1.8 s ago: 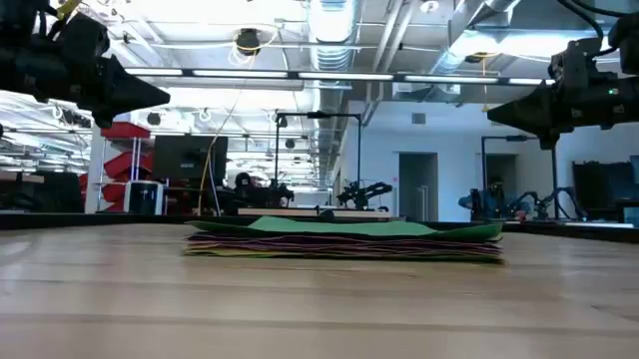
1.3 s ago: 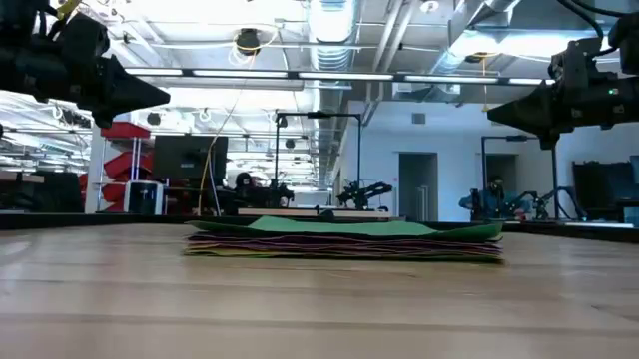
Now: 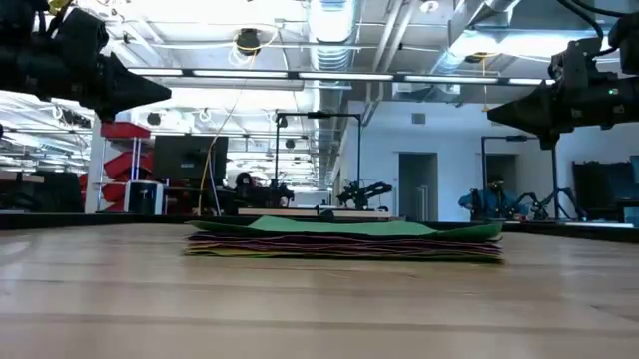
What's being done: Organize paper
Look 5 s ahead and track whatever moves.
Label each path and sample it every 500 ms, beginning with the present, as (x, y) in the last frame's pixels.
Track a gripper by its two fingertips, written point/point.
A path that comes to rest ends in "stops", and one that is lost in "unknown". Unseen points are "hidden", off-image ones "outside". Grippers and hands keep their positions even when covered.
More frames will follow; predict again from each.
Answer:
green paper sheet: (344, 228) (344, 228) (344, 228) (344, 228) (344, 228) (344, 228) (344, 228) (344, 228) (344, 228) (392, 229) (451, 229)
stack of colored paper: (344, 244) (344, 244) (344, 244) (344, 244) (344, 244) (344, 244) (344, 244) (344, 244) (344, 244) (393, 243) (453, 242)
left gripper: (171, 94)/(169, 95) (172, 97)/(170, 98) (189, 98)/(187, 99) (233, 103)/(231, 104) (286, 142)/(284, 140) (326, 193)/(322, 189) (315, 209)/(303, 203) (313, 210)/(304, 205) (317, 217)/(311, 212) (345, 223)/(340, 219) (379, 229)/(375, 226)
right gripper: (487, 115)/(490, 116) (487, 110)/(490, 111) (487, 109)/(490, 110) (488, 105)/(491, 106) (489, 109)/(492, 110) (490, 118)/(493, 119) (488, 112)/(491, 113) (477, 99)/(480, 100) (452, 89)/(455, 90) (446, 88)/(449, 89) (443, 89)/(446, 90)

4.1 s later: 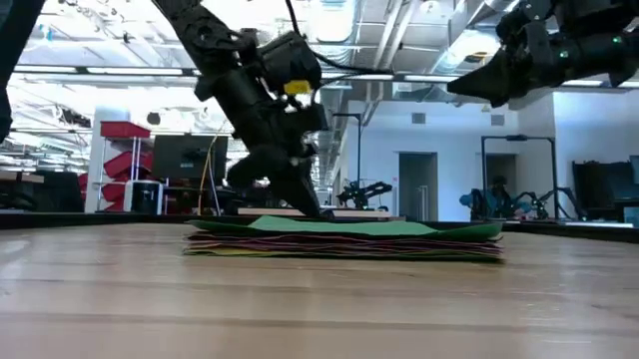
green paper sheet: (344, 228) (404, 229) (459, 229) (495, 229) (504, 229) stops
stack of colored paper: (344, 244) (405, 243) (461, 242) (498, 241) (507, 240) stops
left gripper: (318, 218)/(313, 213) (352, 224)/(347, 221) (387, 230)/(383, 227) (422, 230)/(418, 227) (431, 230)/(427, 227) (436, 226)/(432, 223) (443, 218)/(440, 216) (463, 160)/(461, 159) (476, 139)/(474, 138) (461, 107)/(459, 107) (396, 96)/(394, 96)
right gripper: (447, 87)/(450, 88) (445, 88)/(448, 89) (443, 89)/(446, 90) (443, 90)/(446, 91) (444, 90)/(447, 91) (452, 77)/(455, 78) (465, 55)/(468, 56) (487, 63)/(490, 64) (493, 62)/(496, 63) stops

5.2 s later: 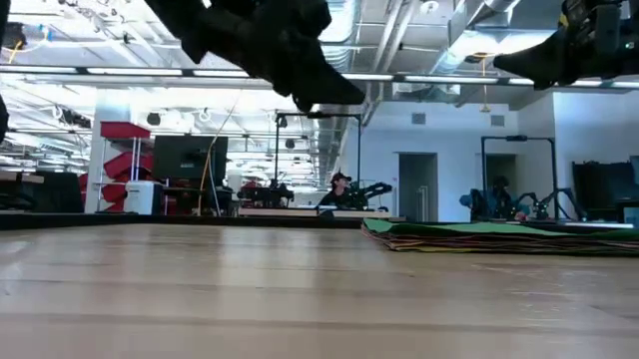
green paper sheet: (504, 229) (504, 229) (504, 229) (504, 229) (504, 229) (504, 229) (504, 229) (504, 229) (498, 225) (453, 224) (384, 226)
left gripper: (363, 98)/(361, 98) (351, 112)/(350, 110) (371, 160)/(372, 157) (389, 191)/(393, 184) (392, 193)/(396, 185) (393, 203)/(397, 188) (408, 226)/(413, 211) (416, 240)/(421, 231) (405, 211)/(409, 207) (354, 201)/(358, 198) (287, 205)/(291, 202)
right gripper: (493, 62)/(496, 63) (493, 62)/(496, 63) (493, 62)/(496, 63) (487, 67)/(490, 68) (485, 72)/(488, 73) (484, 73)/(487, 74) (484, 75)/(487, 76) (484, 80)/(487, 81) stops

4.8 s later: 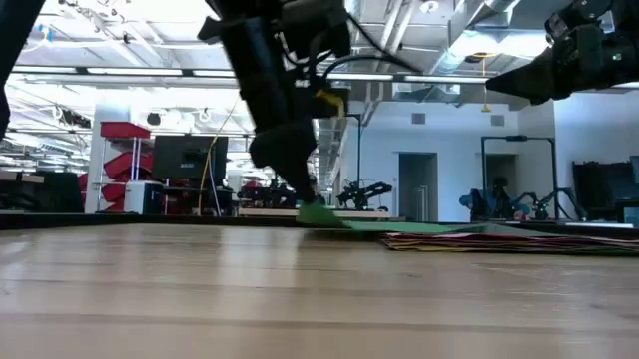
green paper sheet: (411, 225) (344, 227) (276, 229) (248, 230) (247, 230) (247, 230) (247, 230) (228, 230) (199, 230) (168, 230) (144, 229)
left gripper: (310, 204)/(313, 201) (253, 206)/(257, 204) (197, 209)/(201, 206) (166, 213)/(171, 209) (194, 201)/(199, 197) (240, 181)/(244, 178) (245, 202)/(249, 199) (239, 228)/(243, 226) (217, 228)/(221, 226) (192, 222)/(196, 220) (180, 212)/(184, 210)

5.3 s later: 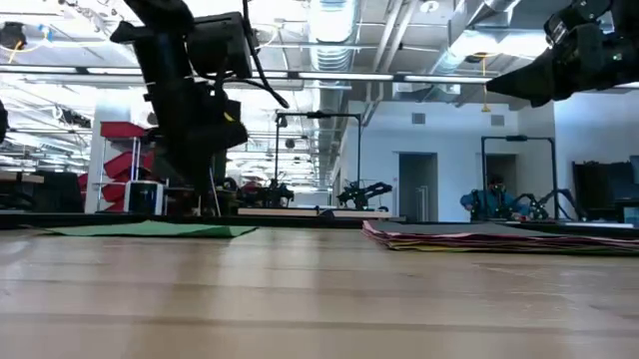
green paper sheet: (144, 229) (144, 229) (134, 229) (123, 228) (123, 228) (123, 228) (120, 228) (120, 228) (130, 228) stops
left gripper: (205, 197)/(209, 195) (228, 211)/(232, 209) (190, 229)/(197, 227) (180, 228)/(187, 226) (183, 225)/(190, 223) (188, 222)/(196, 220) (180, 224)/(188, 222) (176, 224)/(184, 222) (186, 219)/(193, 217) (172, 229)/(177, 226) (174, 229)/(178, 226)

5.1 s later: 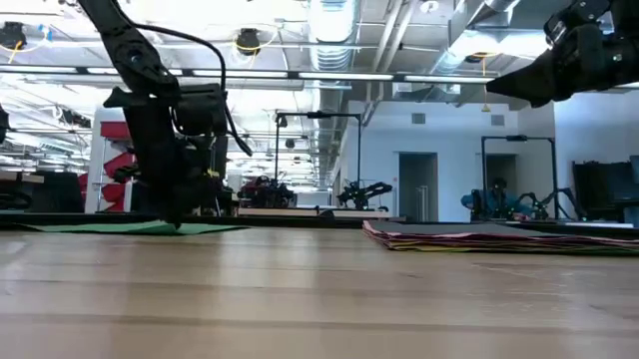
green paper sheet: (132, 228) (140, 228) stops
left gripper: (175, 228)/(180, 225) (180, 225)/(186, 223) (184, 225)/(191, 223) (194, 223)/(200, 221) (204, 221)/(210, 219) (205, 220)/(211, 218) (225, 209)/(231, 207) (230, 229)/(235, 225) (224, 229)/(229, 226) (226, 226)/(231, 224) (232, 223)/(237, 221)

